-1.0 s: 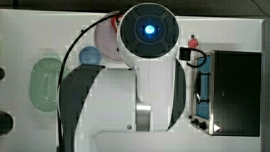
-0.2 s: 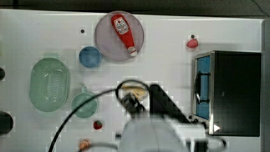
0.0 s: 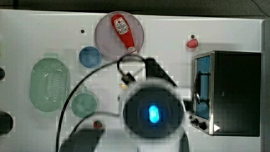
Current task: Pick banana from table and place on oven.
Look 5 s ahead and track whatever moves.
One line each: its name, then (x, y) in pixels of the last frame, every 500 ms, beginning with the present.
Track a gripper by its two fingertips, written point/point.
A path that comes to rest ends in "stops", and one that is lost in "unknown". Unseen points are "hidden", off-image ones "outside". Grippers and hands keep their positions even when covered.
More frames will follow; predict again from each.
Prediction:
peeled toy banana: (134, 91) (134, 91) (134, 91) (134, 91) hidden hidden hidden hidden (194, 76) hidden hidden
gripper: (151, 107)/(133, 84) (147, 98)/(133, 82) (144, 92)/(132, 78) (139, 96)/(129, 82) (132, 96)/(126, 88) (136, 91)/(132, 86) (140, 78)/(136, 71) (164, 76)/(159, 65) (214, 89)/(210, 81) (247, 102)/(241, 95) (250, 105)/(235, 90)

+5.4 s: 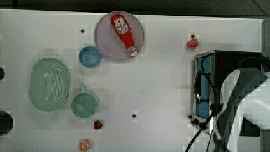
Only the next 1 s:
gripper: (256, 104)/(234, 89) (232, 92)/(207, 69) (149, 81)/(128, 57)

